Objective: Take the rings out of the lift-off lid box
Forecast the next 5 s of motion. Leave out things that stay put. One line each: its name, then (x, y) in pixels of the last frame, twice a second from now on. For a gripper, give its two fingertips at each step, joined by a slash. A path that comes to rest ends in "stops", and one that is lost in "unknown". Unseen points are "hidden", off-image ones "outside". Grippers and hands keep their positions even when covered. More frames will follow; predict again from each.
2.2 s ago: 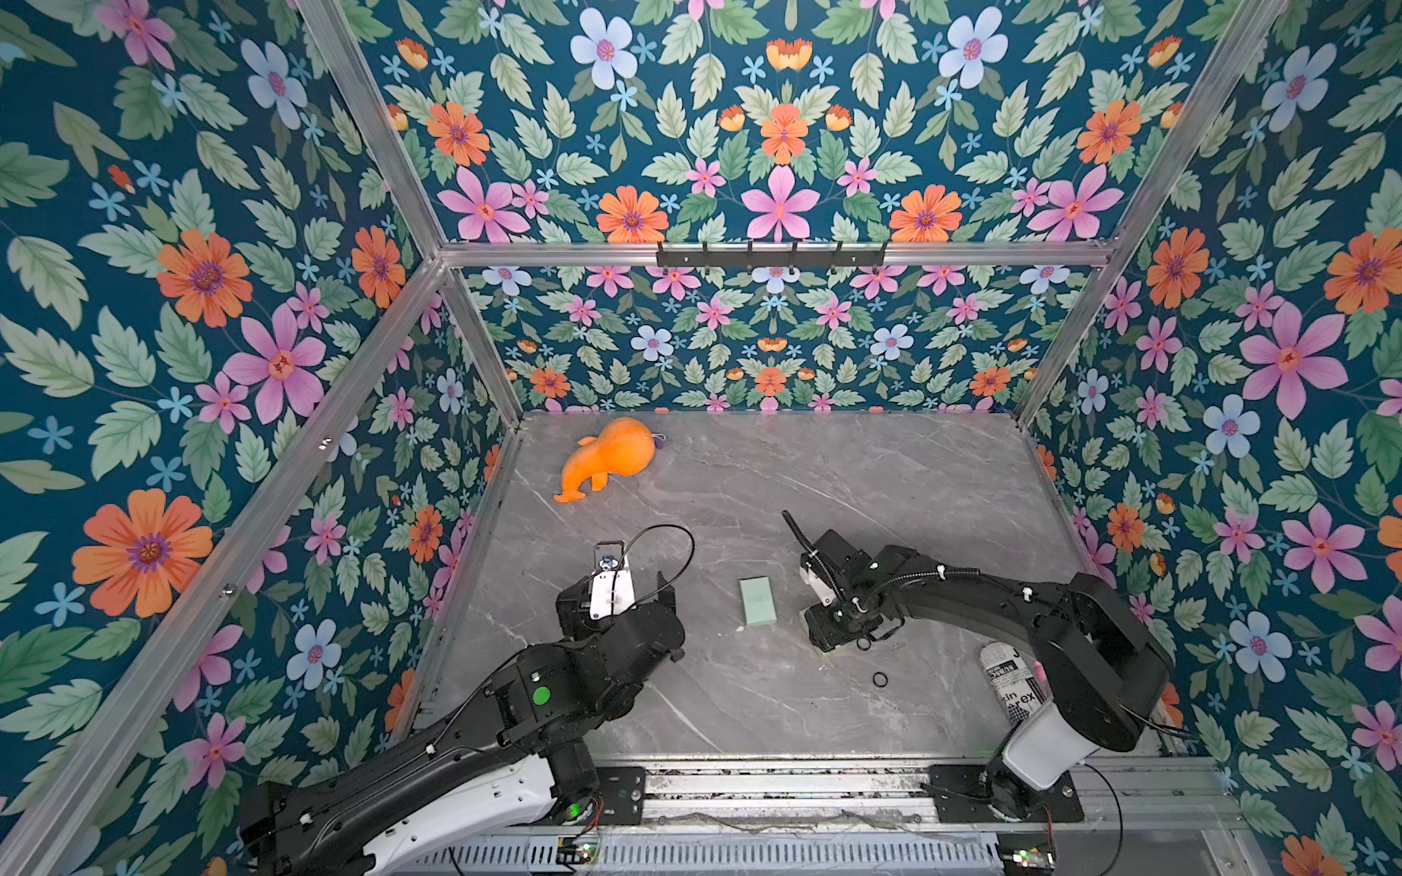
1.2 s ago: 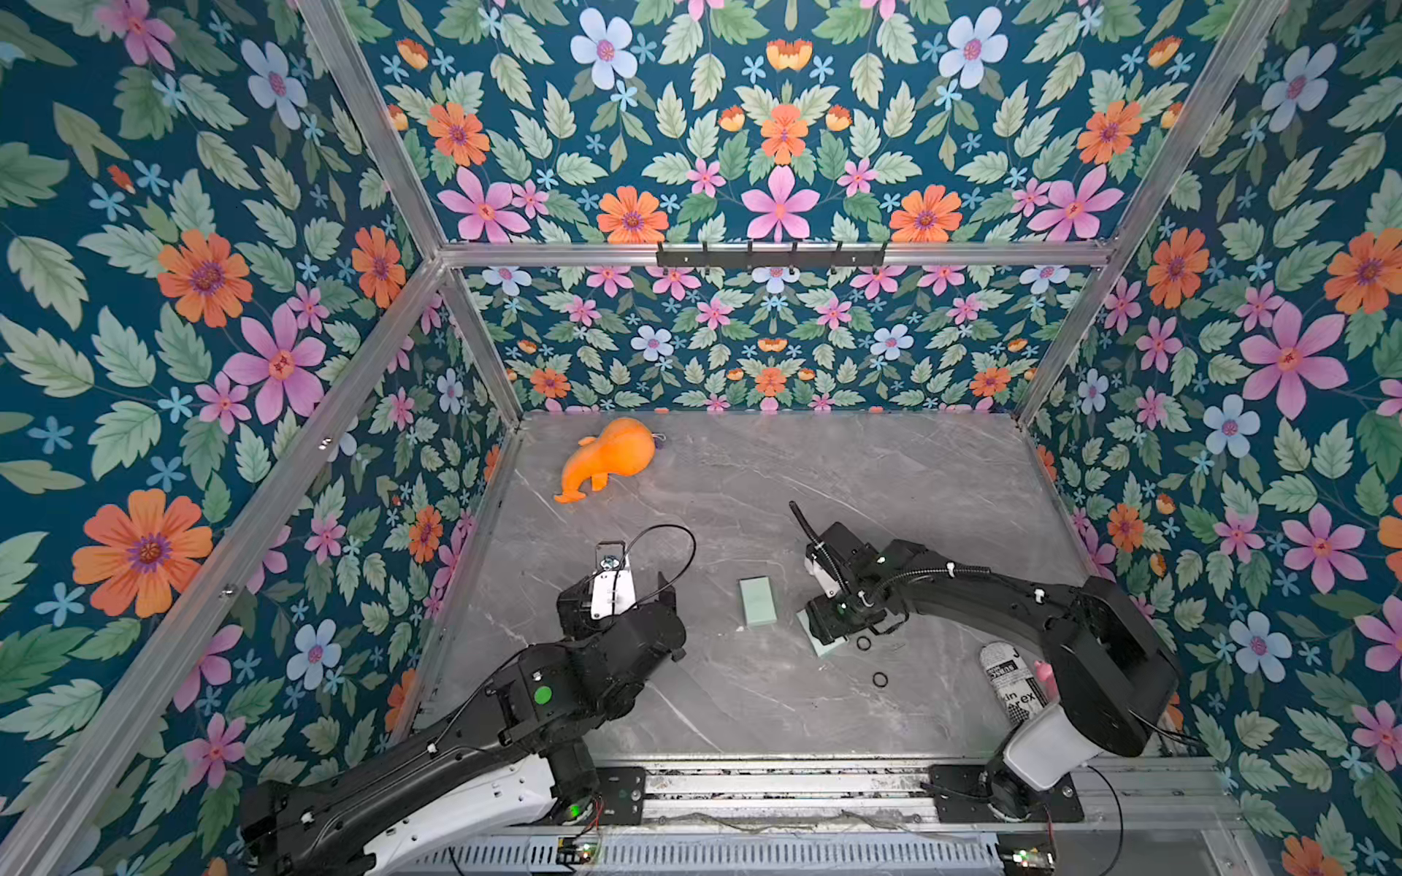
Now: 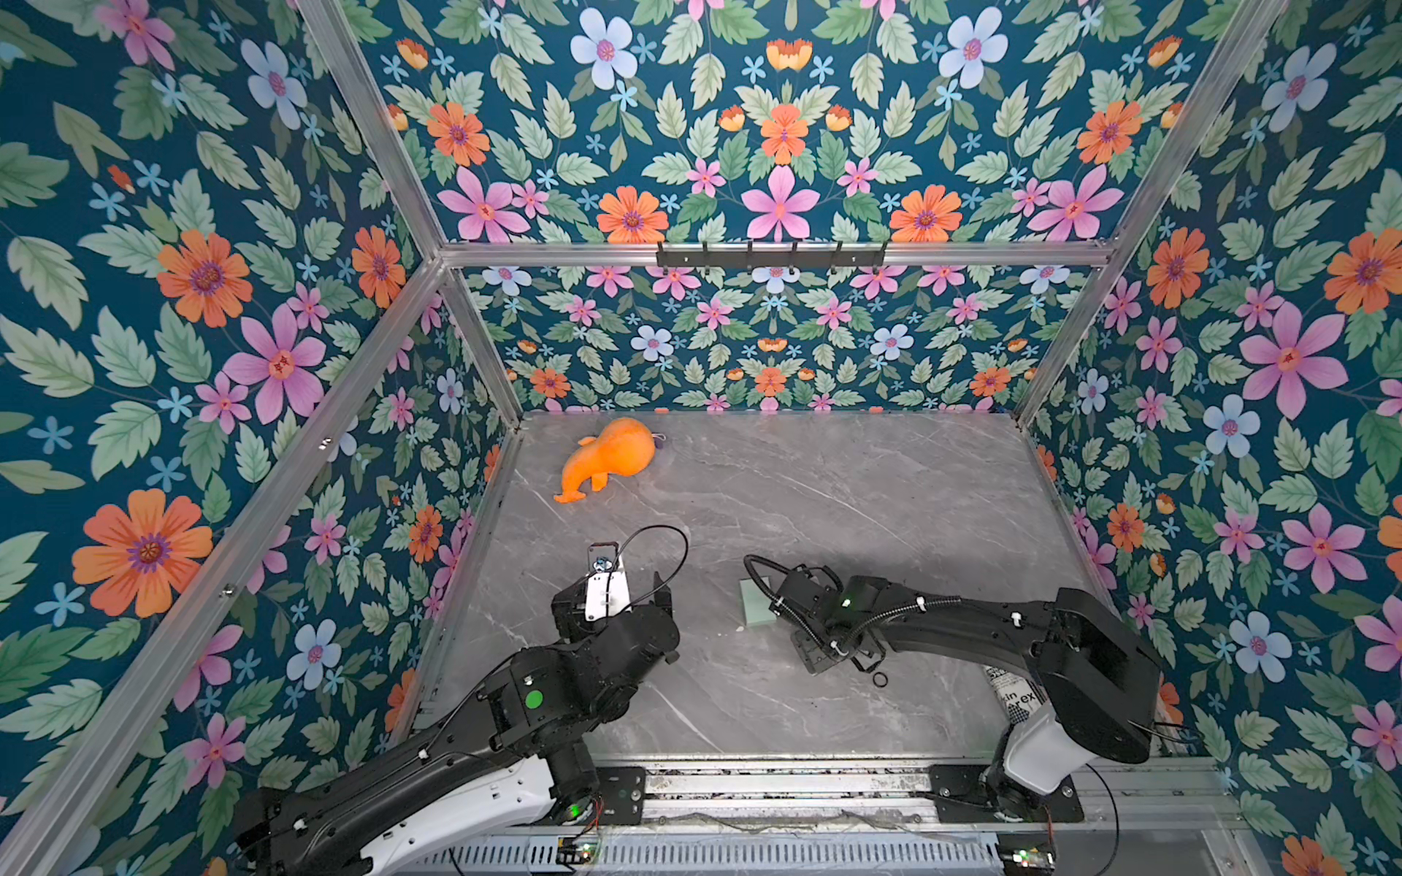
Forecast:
robot's right gripper: (811, 651)/(847, 630) (817, 659)/(847, 639) (818, 651)/(848, 632) (815, 657)/(845, 636) (812, 659)/(842, 637) (819, 655)/(843, 637) (820, 651)/(843, 635) (839, 640)/(867, 630) stops

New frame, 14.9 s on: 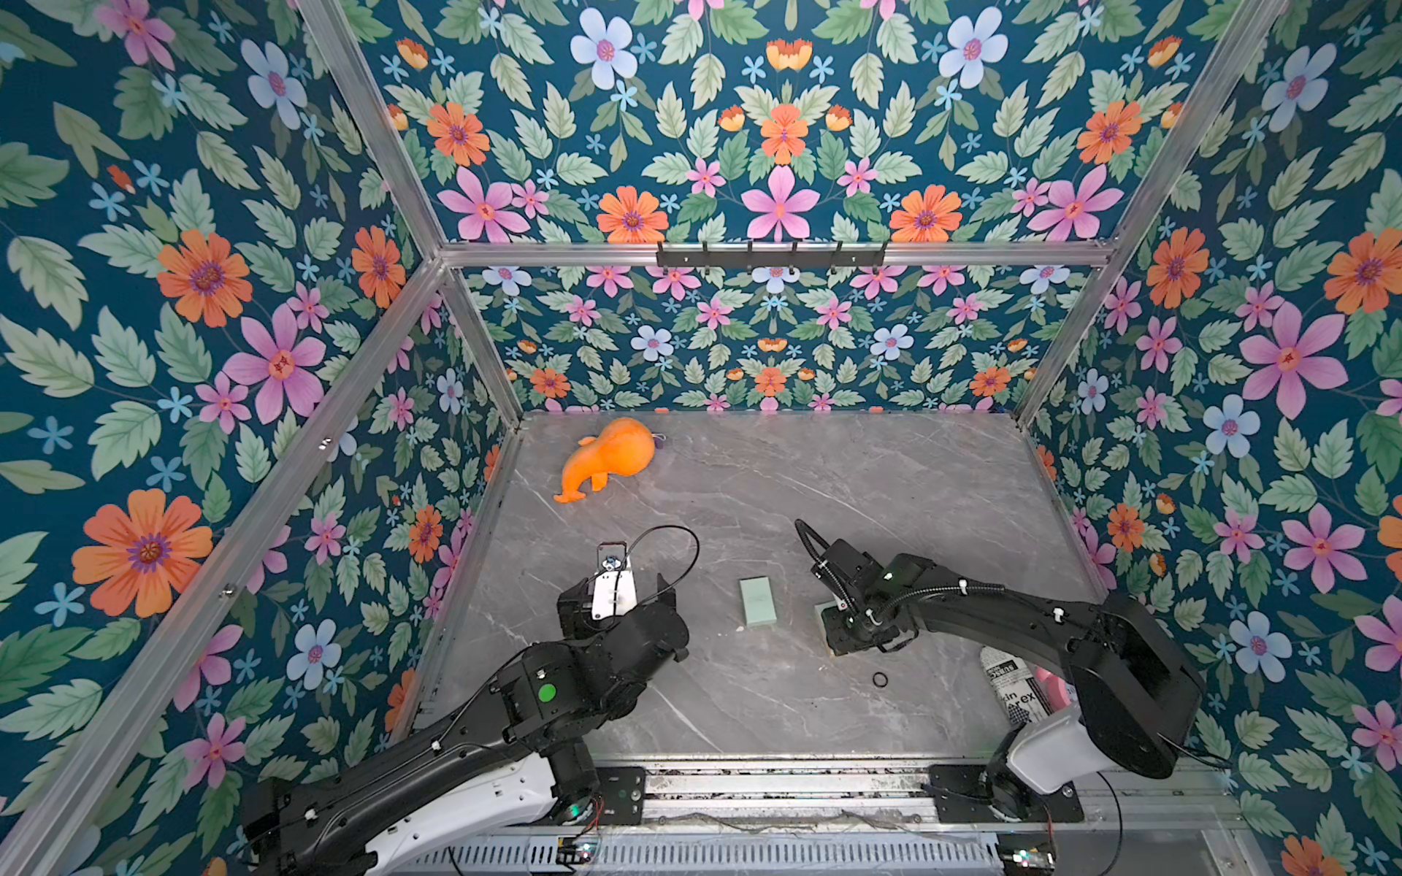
robot's left gripper: (592, 582)/(660, 580) (593, 582)/(661, 580) (592, 582)/(661, 580) (593, 582)/(661, 580) (593, 582)/(661, 580) (593, 582)/(661, 580) (594, 582)/(662, 580) (595, 582)/(663, 581) (615, 588)/(680, 591) (670, 627)/(729, 635) (735, 663)/(786, 684)

